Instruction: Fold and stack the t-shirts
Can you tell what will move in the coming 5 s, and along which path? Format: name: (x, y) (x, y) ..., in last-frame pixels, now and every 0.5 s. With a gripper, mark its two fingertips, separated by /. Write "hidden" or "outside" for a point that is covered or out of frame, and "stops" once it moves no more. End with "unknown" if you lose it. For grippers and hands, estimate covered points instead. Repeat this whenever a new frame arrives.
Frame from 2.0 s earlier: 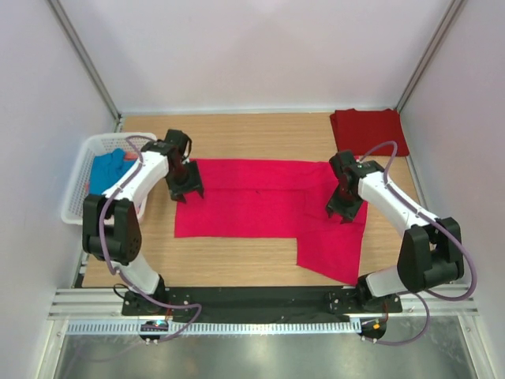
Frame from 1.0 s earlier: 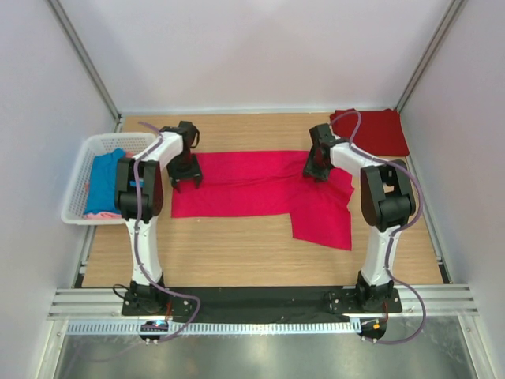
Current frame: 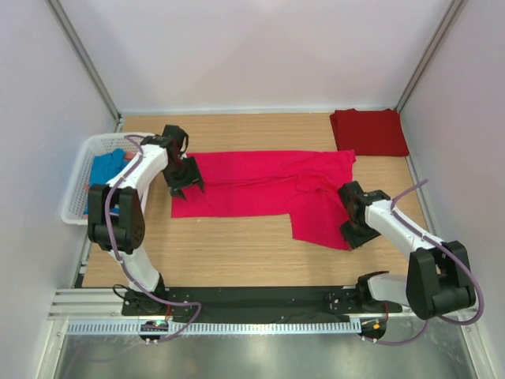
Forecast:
robot's left gripper: (188, 199)/(203, 191) (188, 199)/(203, 191) (188, 197)/(203, 189) (184, 189)/(199, 177) (181, 209)/(193, 196) (175, 222)/(178, 211) (173, 229)/(175, 219) (172, 225)/(175, 216) (172, 224)/(173, 219) (171, 223)/(173, 214) (176, 225)/(178, 215)
robot's right gripper: (347, 241)/(351, 248) (349, 242)/(352, 249) (349, 244)/(352, 252) (357, 245)/(357, 245) stops

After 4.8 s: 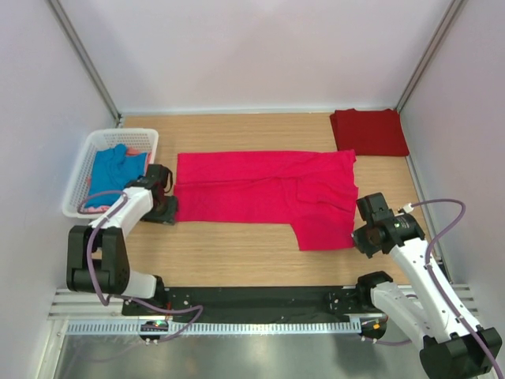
robot's left gripper: (174, 222)/(175, 212) (175, 226)/(176, 217) (175, 220)/(175, 220) (172, 223)/(172, 223) (174, 216)/(174, 216) (173, 198)/(173, 198) (173, 201)/(173, 201) (172, 220)/(172, 220) (177, 206)/(177, 206) (179, 194)/(179, 194) (178, 193)/(178, 193)
robot's right gripper: (357, 245)/(357, 245) (358, 244)/(358, 244) (362, 243)/(362, 243) (367, 240)/(367, 240) (366, 218)/(366, 218) (356, 190)/(356, 190) (363, 177)/(363, 177) (377, 205)/(377, 205) (367, 197)/(367, 197) (362, 171)/(362, 171) (359, 166)/(359, 166)

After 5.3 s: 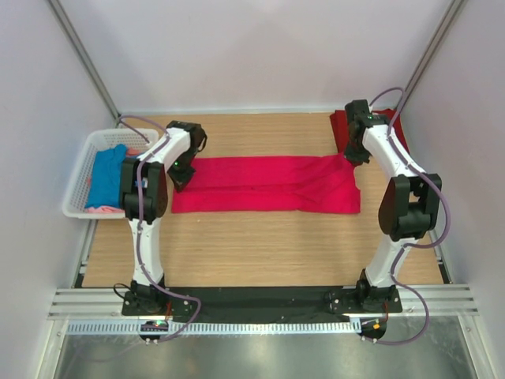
robot's left gripper: (178, 191)/(178, 191) (178, 188)/(178, 188) (178, 188)/(180, 186) (178, 180)/(186, 176) (186, 209)/(196, 205) (181, 210)/(191, 206) (172, 211)/(183, 208) (179, 197)/(191, 193) (182, 192)/(195, 188) stops
robot's right gripper: (356, 165)/(356, 165) (355, 160)/(355, 160) (350, 160)/(354, 161) (334, 164)/(344, 170) (316, 194)/(324, 201) (314, 197)/(320, 202) (317, 197)/(317, 197) (312, 195)/(315, 199) (309, 196)/(313, 200) (311, 197)/(311, 197) (305, 178)/(305, 178)

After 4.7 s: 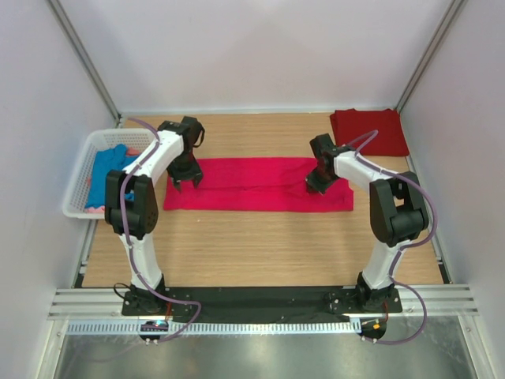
bright pink t-shirt: (260, 184) (260, 184) (260, 184) (260, 184) (260, 184) (260, 184) (260, 184) (265, 185) (273, 187) (281, 188) (282, 188)
robot's left gripper: (181, 192)/(194, 187) (181, 192)/(194, 187) (182, 189)/(195, 185) (184, 187)/(197, 182) (197, 186)/(210, 182) (196, 188)/(209, 184) (194, 184)/(208, 180) (187, 192)/(201, 190) (187, 206)/(194, 205) (182, 225)/(186, 225) (181, 218)/(190, 216)
robot's right gripper: (310, 192)/(310, 192) (301, 174)/(301, 174) (291, 167)/(291, 167) (282, 159)/(290, 165) (325, 176)/(328, 178) (346, 200)/(348, 201) (343, 190)/(345, 192) (344, 206)/(346, 207) (360, 208)/(362, 209) (363, 208)/(365, 210) (365, 208)/(367, 209)

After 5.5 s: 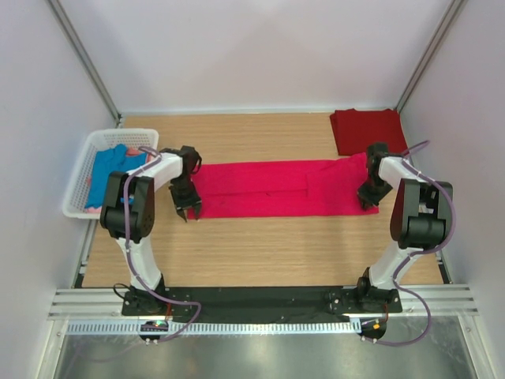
bright pink t-shirt: (283, 189) (283, 189) (282, 189) (281, 190) (273, 193) (253, 200) (250, 192) (248, 184) stops
robot's left gripper: (188, 221)/(196, 218) (190, 222)/(190, 222) (177, 218)/(188, 216) (201, 188)/(213, 184) (188, 204)/(200, 201) (171, 221)/(184, 218) (163, 175)/(178, 170) (187, 193)/(202, 188) (214, 212)/(227, 209) (211, 227)/(224, 225) (212, 231)/(225, 227)
robot's right gripper: (365, 208)/(367, 209) (366, 209)/(368, 210) (364, 202)/(370, 206) (357, 170)/(363, 182) (337, 169)/(343, 180) (314, 160)/(322, 170) (297, 137)/(306, 146) (283, 125)/(293, 134) (305, 124)/(313, 133) (322, 140)/(330, 148) (327, 142)/(328, 143)

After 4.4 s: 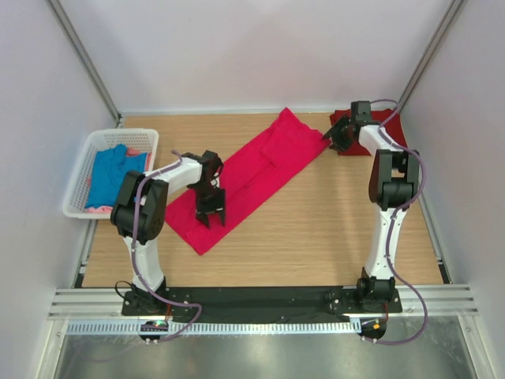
bright pink t-shirt: (246, 180) (245, 182) (252, 181) (252, 181) (252, 181) (252, 181) (252, 184) (255, 196) (256, 201) stops
robot's left gripper: (211, 227)/(224, 225) (211, 231)/(224, 227) (227, 236)/(241, 230) (222, 216)/(237, 213) (211, 232)/(227, 232) (219, 234)/(219, 234) (218, 245)/(218, 245) (235, 270)/(235, 270) (224, 235)/(237, 235) (179, 242)/(191, 239) (181, 250)/(192, 247)
robot's right gripper: (322, 139)/(330, 147) (327, 141)/(328, 143) (327, 133)/(328, 134) (331, 131)/(340, 140) (337, 142)/(349, 155) (331, 165)/(344, 178) (334, 166)/(347, 178) (340, 172)/(355, 184) (303, 232)/(317, 242) (249, 268)/(259, 273) (238, 282)/(247, 288)

